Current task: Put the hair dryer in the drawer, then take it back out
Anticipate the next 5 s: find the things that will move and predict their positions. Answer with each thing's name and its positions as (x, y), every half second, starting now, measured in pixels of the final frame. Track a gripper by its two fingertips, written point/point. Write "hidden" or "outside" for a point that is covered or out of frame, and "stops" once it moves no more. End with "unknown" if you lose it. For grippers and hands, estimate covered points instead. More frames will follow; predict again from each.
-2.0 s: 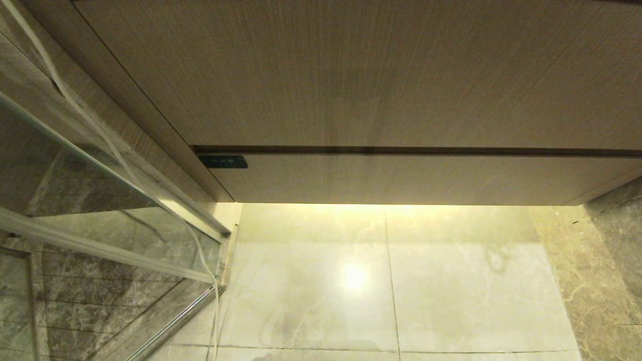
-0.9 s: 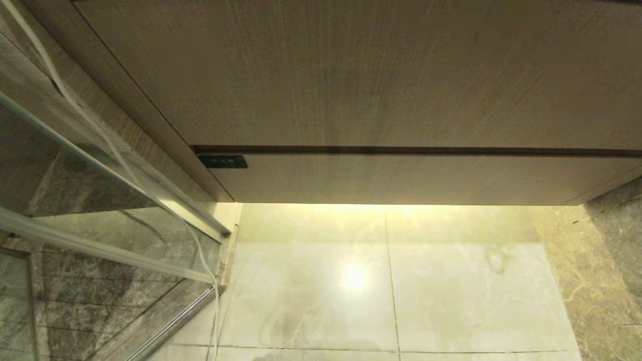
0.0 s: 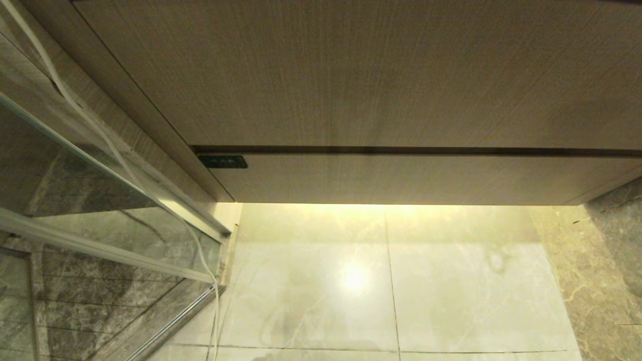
robot's right gripper: outside outside outside outside outside outside (574, 246)/(573, 244) (571, 250)/(571, 249) (557, 234)/(557, 232) (531, 218)/(530, 216) (542, 219)/(542, 218)

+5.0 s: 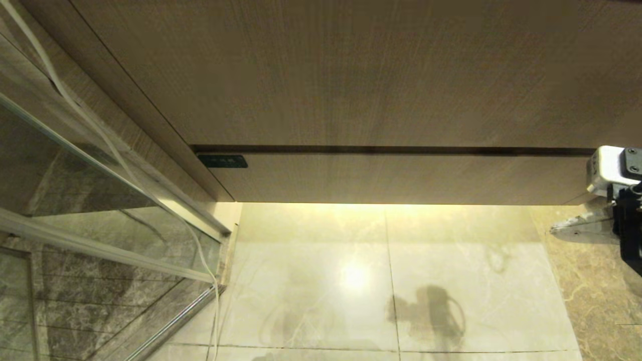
robot's right gripper: (542, 219)/(542, 218) (556, 230)/(556, 228) (555, 227)/(555, 226) (552, 228)/(552, 226) (545, 226)/(545, 225) (516, 205)/(516, 203) (509, 206)/(509, 205) (491, 195)/(491, 194) (480, 199)/(480, 197) (477, 194)/(477, 192) (475, 197)/(474, 196)

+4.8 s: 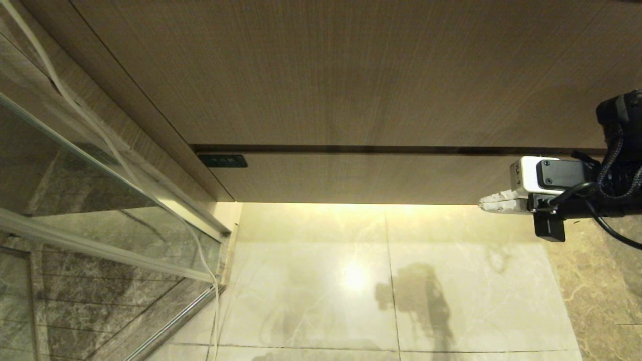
robot's right gripper: (475, 195)/(475, 194) (475, 193)/(475, 191) (475, 195)/(475, 193) (472, 214)/(470, 186) (457, 209)/(455, 165) (444, 206)/(442, 158) (431, 190)/(433, 146) (429, 189)/(431, 146) (433, 185)/(437, 141) (437, 185)/(442, 138) (429, 181)/(436, 135)

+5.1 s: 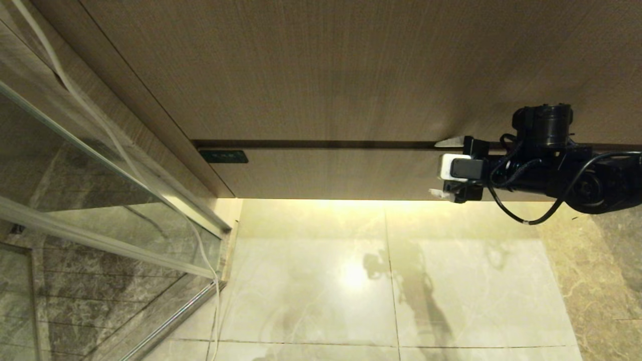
wooden drawer: (409, 178) (409, 178) (409, 178) (409, 178) (409, 179) (410, 183) (411, 197) (412, 204) stops
robot's right gripper: (428, 183)/(435, 138) (429, 191)/(435, 146) (431, 184)/(440, 139) (428, 186)/(437, 142) (426, 192)/(433, 149) (431, 217)/(433, 173) (435, 224)/(435, 180) (461, 238)/(456, 191) (480, 224)/(474, 174) (499, 196)/(499, 137) (517, 191)/(519, 126)

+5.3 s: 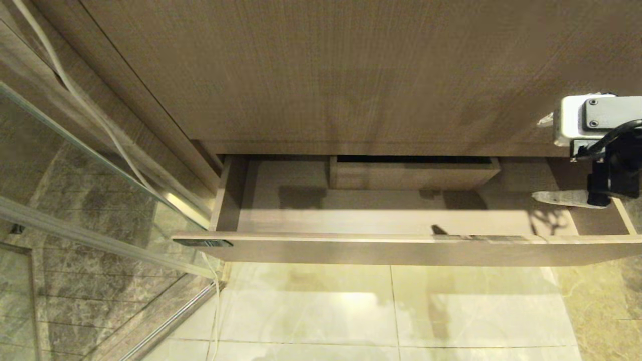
wooden drawer: (413, 212) (414, 221) (415, 233) (415, 246) (415, 259) stops
robot's right gripper: (526, 185)/(530, 116) (541, 177)/(548, 103) (569, 164)/(579, 89) (598, 114)/(598, 111) (628, 60)/(629, 58) outside outside outside outside outside outside

